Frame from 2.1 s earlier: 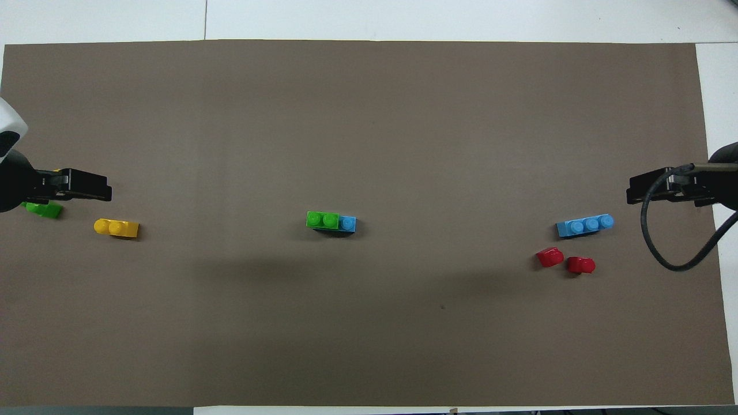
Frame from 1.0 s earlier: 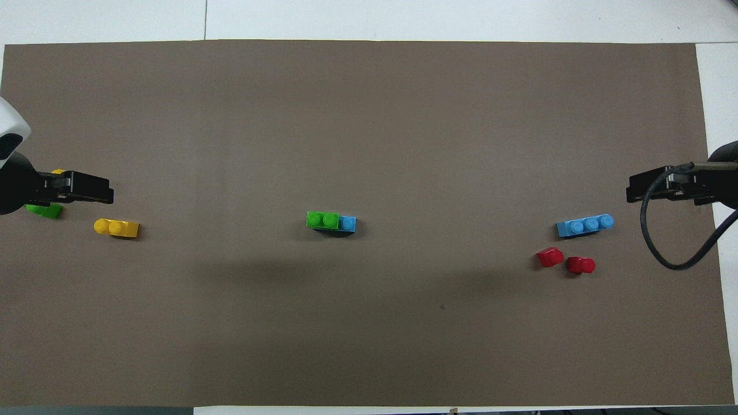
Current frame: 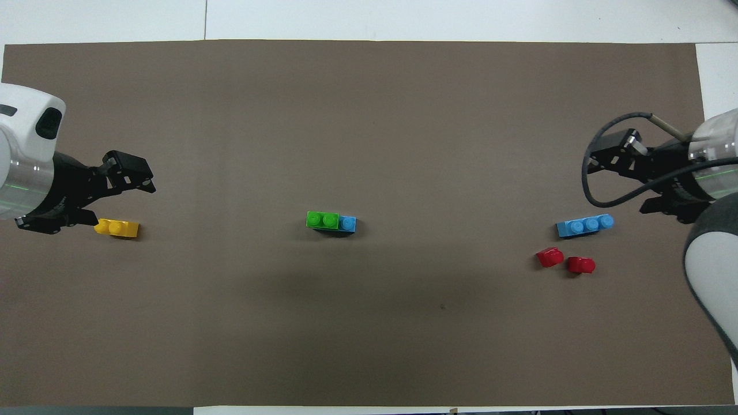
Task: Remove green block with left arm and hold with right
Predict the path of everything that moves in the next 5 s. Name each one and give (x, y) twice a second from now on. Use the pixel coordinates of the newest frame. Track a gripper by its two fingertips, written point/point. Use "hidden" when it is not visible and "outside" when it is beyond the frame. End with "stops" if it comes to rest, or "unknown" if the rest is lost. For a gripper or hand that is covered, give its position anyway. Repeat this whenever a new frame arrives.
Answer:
robot's left gripper: (148, 185)/(95, 216) (195, 171)/(165, 222) (248, 177)/(234, 229) (293, 178)/(289, 226) (308, 190)/(308, 236) stops
robot's right gripper: (640, 205)/(589, 168) (540, 232)/(511, 182) (473, 249)/(454, 200) (435, 253)/(423, 204) (402, 246)/(401, 199) (385, 249)/(386, 203) (376, 253)/(377, 209) (368, 252)/(371, 210) (360, 253)/(364, 212) (359, 253)/(362, 213) (349, 245)/(352, 205)

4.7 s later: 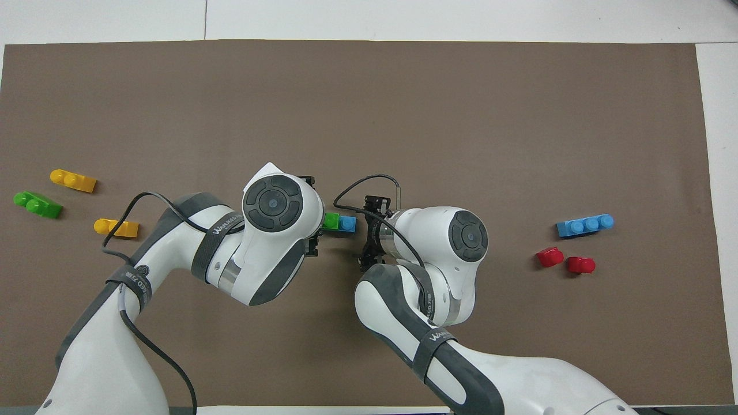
green block: (323, 220) (323, 220) (323, 220) (323, 220) (324, 224) (324, 223) (326, 220) (306, 209) (264, 195) (234, 187) (159, 180)
long blue block: (333, 224) (333, 224) (333, 224) (333, 224) (334, 226) (334, 225) (336, 222) (337, 220) (340, 218) (349, 211) (501, 174)
robot's left gripper: (310, 195)/(312, 237) (310, 195)/(312, 237) (310, 195)/(312, 237) (310, 195)/(312, 237) (310, 195)/(312, 237) (313, 209)/(313, 227) (313, 210)/(314, 226) (296, 200)/(298, 217) (237, 181)/(237, 198) (173, 171)/(169, 188) (142, 166)/(136, 182)
robot's right gripper: (357, 253)/(360, 213) (347, 243)/(349, 203) (344, 240)/(346, 206) (348, 239)/(349, 212) (348, 233)/(348, 218) (349, 229)/(350, 215) (350, 228)/(351, 214) (350, 228)/(350, 213) (355, 227)/(355, 212) (437, 178)/(435, 161) (528, 173)/(524, 158)

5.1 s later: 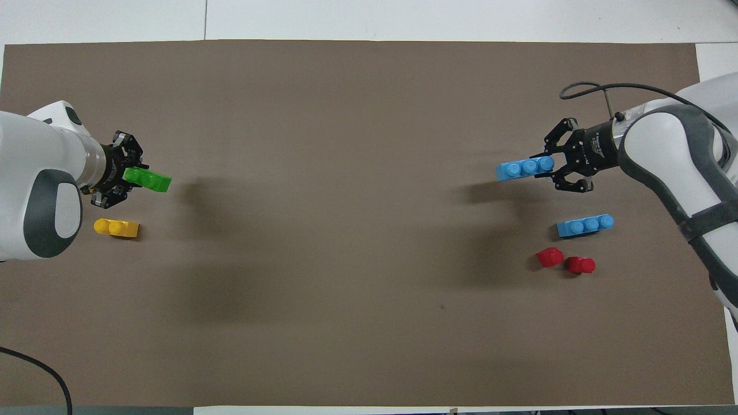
long blue block: (526, 168) (546, 187) (548, 194) (543, 195) (535, 197) stops
robot's left gripper: (141, 165)/(135, 181) (137, 163)/(131, 178) (137, 160)/(131, 174) (137, 157)/(131, 172) (140, 142)/(123, 178) (127, 147)/(97, 180) (109, 178)/(58, 193) (122, 180)/(67, 190) (119, 190)/(58, 200) stops
robot's right gripper: (536, 175)/(532, 160) (560, 194)/(557, 179) (557, 201)/(554, 187) (552, 200)/(549, 186) (549, 205)/(543, 180) (573, 182)/(563, 146) (633, 162)/(596, 124) (676, 165)/(619, 147) (683, 177)/(621, 170) (686, 177)/(624, 169) (698, 175)/(634, 171)

